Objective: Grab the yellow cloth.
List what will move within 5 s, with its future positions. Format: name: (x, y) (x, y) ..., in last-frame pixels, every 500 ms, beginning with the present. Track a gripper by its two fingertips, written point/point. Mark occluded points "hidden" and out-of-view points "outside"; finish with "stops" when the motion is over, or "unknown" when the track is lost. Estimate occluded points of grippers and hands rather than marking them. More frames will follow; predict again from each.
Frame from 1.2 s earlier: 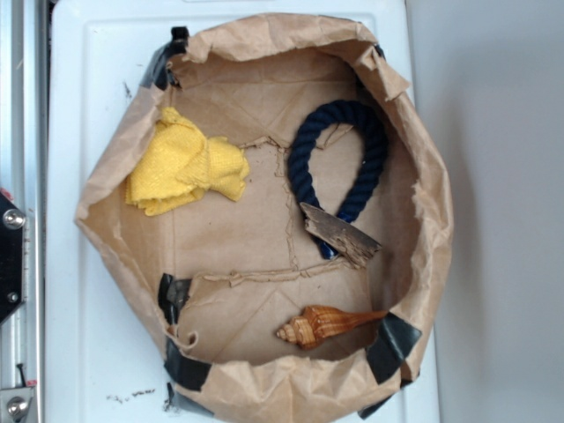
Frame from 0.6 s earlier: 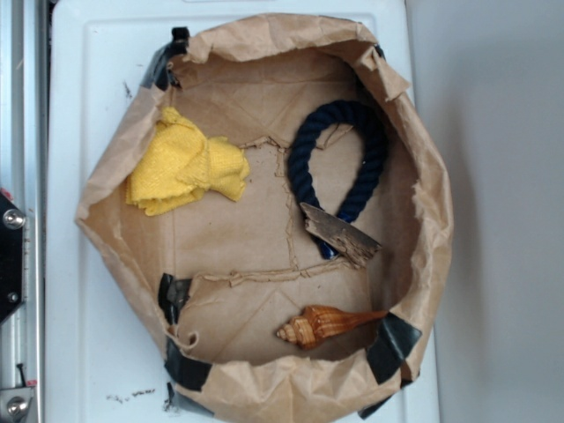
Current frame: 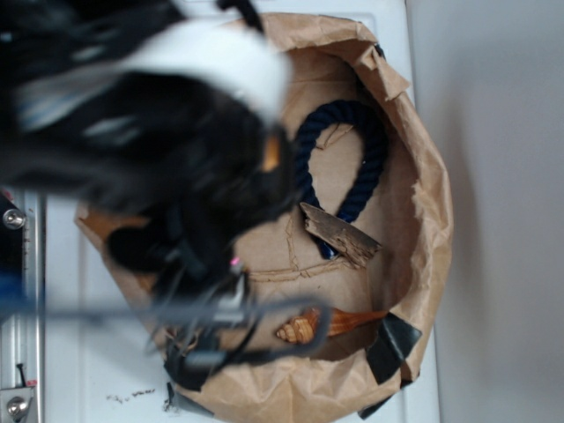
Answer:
black robot gripper: (163, 163)/(260, 181) (230, 117)/(318, 124) (229, 111)/(317, 119) (214, 126)/(293, 137) (203, 148)/(270, 158) (205, 158)/(267, 169) (195, 139)/(259, 160) (178, 104)/(249, 126) (172, 106)/(242, 127) (172, 139)/(235, 157) (176, 159)/(230, 175)

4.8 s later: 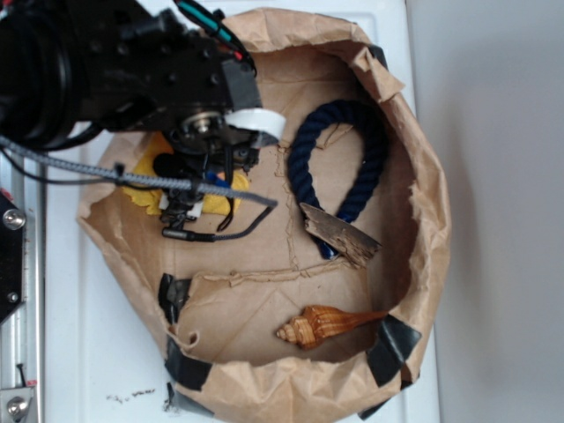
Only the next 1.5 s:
black robot gripper: (172, 159)/(232, 174) (183, 160)/(227, 175) (198, 165)/(216, 173) (201, 150)/(220, 159)

